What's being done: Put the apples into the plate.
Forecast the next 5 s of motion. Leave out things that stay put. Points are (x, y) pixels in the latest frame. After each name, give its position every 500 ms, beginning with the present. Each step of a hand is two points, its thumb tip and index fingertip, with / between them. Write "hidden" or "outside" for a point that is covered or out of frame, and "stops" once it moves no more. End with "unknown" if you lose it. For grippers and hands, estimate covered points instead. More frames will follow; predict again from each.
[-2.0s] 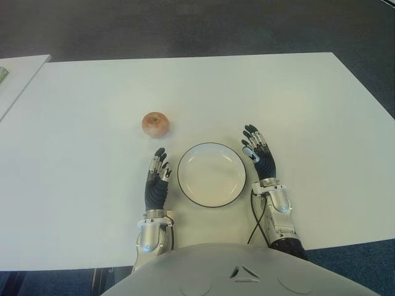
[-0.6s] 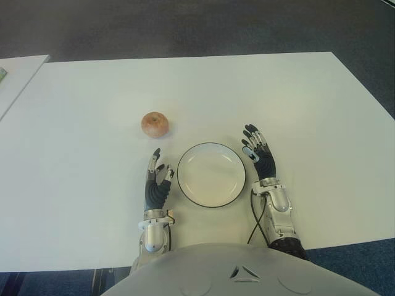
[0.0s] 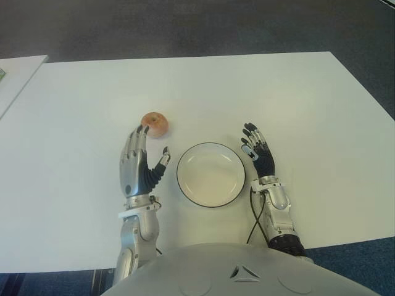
left robot hand: (167, 147)/(147, 126) (160, 148)/(144, 126) (157, 146)/(146, 120) (156, 145)/(147, 117) (156, 143)/(148, 116) (157, 142)/(148, 115) (157, 139)/(149, 112) (160, 138)/(150, 111) stops
right robot hand: (242, 146)/(249, 123) (240, 144)/(248, 121) (238, 142)/(248, 120) (237, 140)/(247, 118) (236, 139)/(246, 117) (235, 138)/(244, 117) (236, 136)/(244, 115) (236, 134)/(244, 113) stops

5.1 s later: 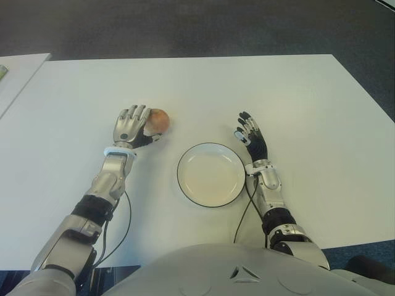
red-yellow apple: (157, 121) (155, 119) (157, 117) (157, 116) (158, 115) (158, 114) (159, 114) (161, 114) stops
left robot hand: (161, 134)/(150, 109) (160, 130)/(147, 106) (162, 128)/(150, 102) (163, 127)/(151, 101) (164, 125)/(152, 99) (165, 124)/(153, 98) (168, 123)/(155, 97) (172, 122)/(158, 97) (173, 122)/(159, 98) (173, 122)/(159, 102) (175, 121)/(158, 101)
right robot hand: (235, 132)/(243, 112) (235, 132)/(243, 112) (236, 131)/(243, 111) (236, 131)/(243, 111) (236, 131)/(243, 111) (236, 131)/(243, 110) (236, 131)/(243, 110) (236, 131)/(243, 110) (237, 131)/(244, 110) (239, 130)/(247, 109) (245, 129)/(252, 109)

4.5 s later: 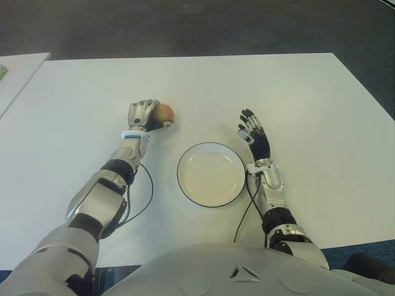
red-yellow apple: (162, 114) (163, 114) (163, 114) (162, 114) (162, 114) (165, 108) (170, 100) (175, 90) (178, 91) (198, 106) (214, 147)
left robot hand: (173, 122)/(159, 102) (175, 121)/(158, 101) (176, 120)/(158, 101) (175, 119)/(156, 102) (175, 118)/(155, 102) (178, 115)/(160, 95) (183, 110)/(165, 86) (189, 102)/(171, 73) (192, 104)/(175, 73) (211, 122)/(196, 87) (224, 164)/(215, 128)
right robot hand: (239, 130)/(247, 109) (245, 129)/(252, 109) (251, 128)/(257, 108) (251, 128)/(257, 108) (251, 128)/(257, 109) (250, 128)/(256, 109) (248, 128)/(255, 109) (244, 128)/(253, 109) (243, 128)/(252, 110) stops

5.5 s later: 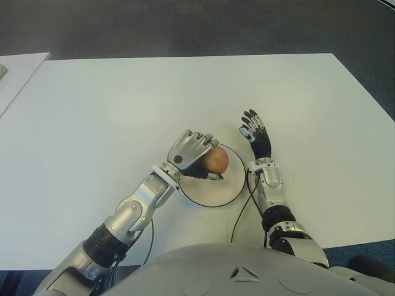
red-yellow apple: (215, 160) (214, 170) (214, 179) (215, 180) (215, 180) (213, 176) (210, 178) (200, 179) (196, 181) stops
left robot hand: (223, 178)/(218, 142) (223, 187)/(218, 151) (222, 197)/(217, 160) (223, 198)/(218, 162) (224, 198)/(218, 162) (224, 192)/(216, 155) (226, 188)/(220, 145) (225, 185)/(219, 140) (214, 171)/(204, 131) (198, 150)/(181, 119) (179, 144)/(162, 125)

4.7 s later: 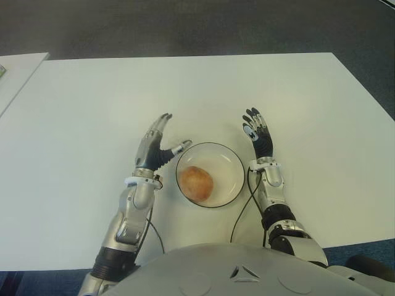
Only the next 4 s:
left robot hand: (191, 142)/(172, 115) (171, 145)/(156, 131) (163, 144)/(149, 129) (166, 144)/(154, 129) (170, 145)/(159, 131) (171, 162)/(159, 148) (169, 165)/(156, 153) stops
right robot hand: (244, 126)/(252, 108) (244, 125)/(252, 109) (245, 124)/(253, 108) (250, 128)/(257, 110) (251, 138)/(258, 118) (261, 156)/(269, 133) (260, 163)/(268, 138) (257, 165)/(264, 139) (257, 162)/(262, 137)

